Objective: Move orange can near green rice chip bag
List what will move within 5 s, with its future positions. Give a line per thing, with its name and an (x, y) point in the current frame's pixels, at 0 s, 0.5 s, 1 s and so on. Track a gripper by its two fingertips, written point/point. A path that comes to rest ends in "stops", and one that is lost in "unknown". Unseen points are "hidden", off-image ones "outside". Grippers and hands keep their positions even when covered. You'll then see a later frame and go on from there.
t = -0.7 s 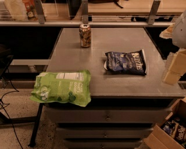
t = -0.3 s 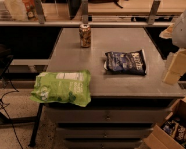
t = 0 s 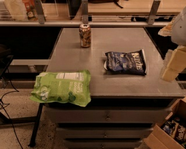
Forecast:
robot gripper: (163, 81)/(159, 33) (150, 65)/(148, 24) (141, 55)/(137, 21) (134, 51)/(128, 22) (130, 48)/(124, 20) (127, 45)/(123, 16) (119, 44)/(119, 15) (107, 49)/(114, 21) (98, 50)/(108, 24) (91, 50)/(101, 25) (84, 47)/(94, 24)

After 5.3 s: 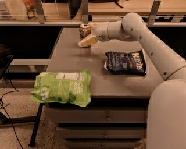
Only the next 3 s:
orange can: (85, 36) (83, 37) (82, 37) (76, 42) (70, 47) (66, 52) (65, 58)
robot gripper: (80, 45)/(89, 24) (79, 41)/(85, 28) (78, 40)/(84, 29) (72, 45)/(78, 33) (67, 50)/(73, 38) (63, 56)/(69, 43) (61, 63)/(68, 49)

